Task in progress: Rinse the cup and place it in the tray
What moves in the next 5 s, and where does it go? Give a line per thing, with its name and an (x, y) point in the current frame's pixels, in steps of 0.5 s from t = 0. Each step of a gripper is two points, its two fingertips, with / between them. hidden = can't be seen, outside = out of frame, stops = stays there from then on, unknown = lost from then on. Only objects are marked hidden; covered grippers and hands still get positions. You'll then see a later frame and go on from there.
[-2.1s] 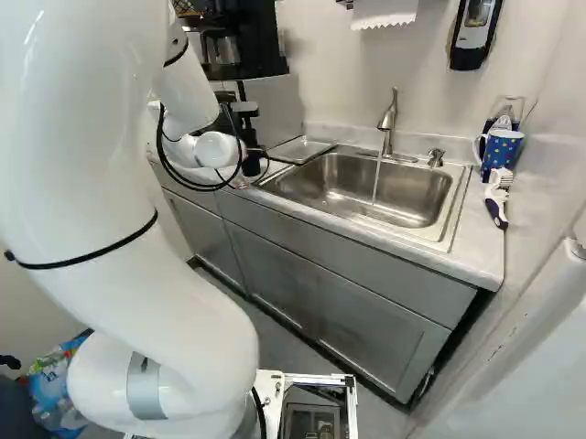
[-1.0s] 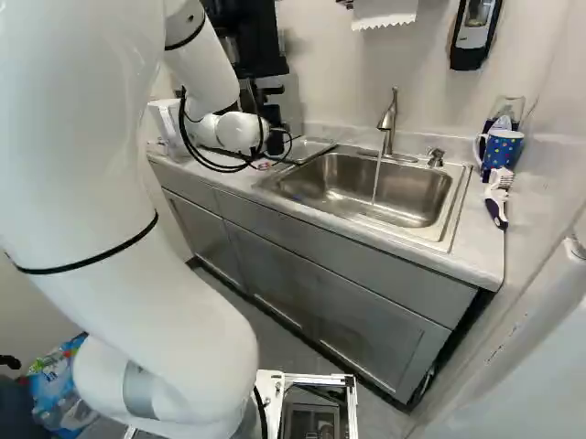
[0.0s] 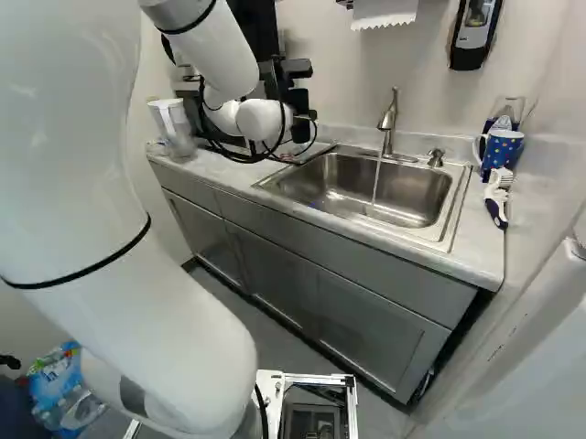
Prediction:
black cup: (298, 115) (312, 126) (327, 137) (341, 151) (355, 163) (367, 173) stops
robot gripper: (285, 108)/(312, 114) (299, 119)/(327, 125) (314, 130)/(342, 136) (328, 143)/(356, 149) (341, 156)/(369, 161) (354, 165)/(383, 170) stops

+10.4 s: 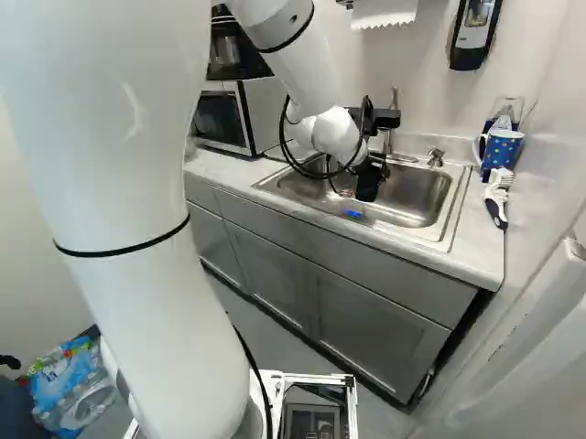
black cup: (370, 176) (368, 175) (367, 175) (356, 168) (343, 156) (335, 144) (329, 133) (327, 126) (327, 121) (326, 116) (326, 114)
robot gripper: (357, 166)/(386, 172) (356, 166)/(385, 172) (354, 166)/(383, 172) (344, 160)/(373, 165) (330, 147)/(359, 153) (322, 136)/(351, 141) (316, 125)/(345, 129) (314, 118)/(343, 123) (313, 113)/(343, 118) (313, 107)/(342, 113) (314, 105)/(341, 117)

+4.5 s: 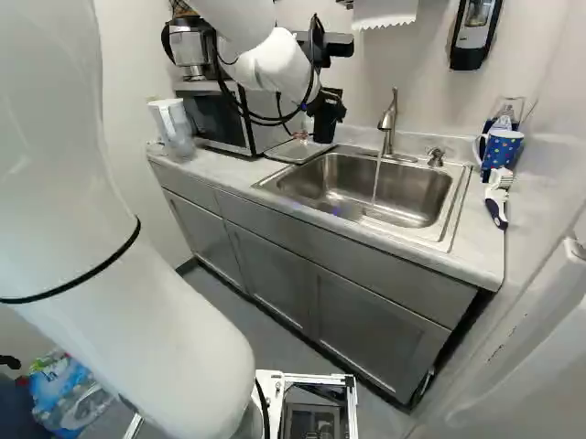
black cup: (326, 115) (326, 114) (327, 113) (328, 112) (329, 110) (330, 107) stops
robot gripper: (313, 107)/(342, 112) (314, 105)/(341, 118) (317, 101)/(338, 122) (321, 98)/(336, 124) (326, 95)/(332, 124) (331, 93)/(328, 123) (335, 92)/(325, 121) stops

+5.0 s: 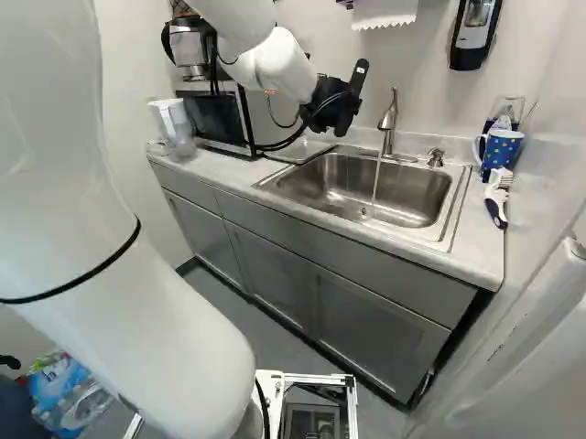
black cup: (331, 104) (331, 104) (331, 106) (330, 108) (329, 110) (327, 111) (326, 113) (325, 113) (325, 114) (323, 114) (314, 112)
robot gripper: (337, 91)/(322, 120) (337, 91)/(322, 120) (335, 92)/(325, 122) (331, 94)/(328, 123) (326, 95)/(331, 124) (321, 98)/(336, 123) (316, 101)/(339, 121) (313, 104)/(341, 116) (312, 106)/(342, 113) (310, 106)/(340, 109) (301, 104)/(330, 108)

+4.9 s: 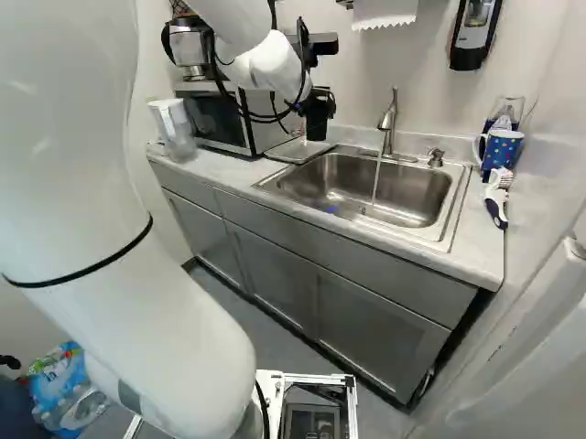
black cup: (317, 112) (306, 113) (298, 116) (295, 118) (295, 121) (296, 127) (295, 132) stops
robot gripper: (303, 104)/(332, 108) (293, 104)/(321, 108) (286, 108)/(312, 112) (283, 111)/(309, 115) (283, 114)/(309, 118) (284, 119)/(309, 124) (282, 124)/(312, 129) (279, 126)/(316, 131) (278, 120)/(317, 126) (277, 111)/(317, 117) (277, 105)/(317, 111)

